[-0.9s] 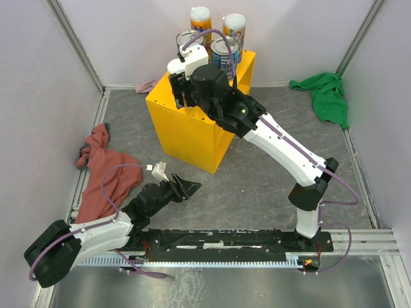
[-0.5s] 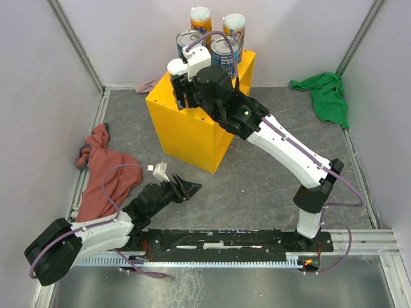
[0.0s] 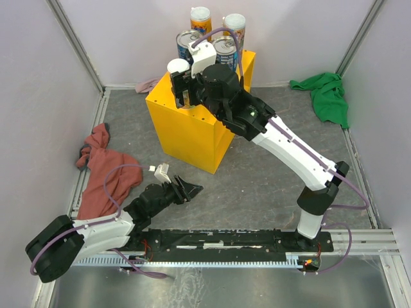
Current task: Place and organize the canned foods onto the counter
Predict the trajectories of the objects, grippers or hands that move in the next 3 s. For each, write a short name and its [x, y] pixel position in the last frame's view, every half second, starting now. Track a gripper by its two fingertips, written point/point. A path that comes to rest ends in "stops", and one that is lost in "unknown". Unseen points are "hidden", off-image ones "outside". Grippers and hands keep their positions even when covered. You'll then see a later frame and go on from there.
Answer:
robot's left gripper: [194, 189]/[202, 187] [194, 189]/[202, 187] [193, 191]/[201, 189] [187, 180]/[197, 177] [162, 171]/[173, 165] [147, 170]/[160, 163] [142, 169]/[155, 161]
robot's right gripper: [174, 88]/[199, 77] [170, 92]/[196, 79] [222, 113]/[251, 103] [260, 149]/[287, 148] [279, 165]/[304, 171] [286, 169]/[311, 177] [283, 165]/[309, 174]

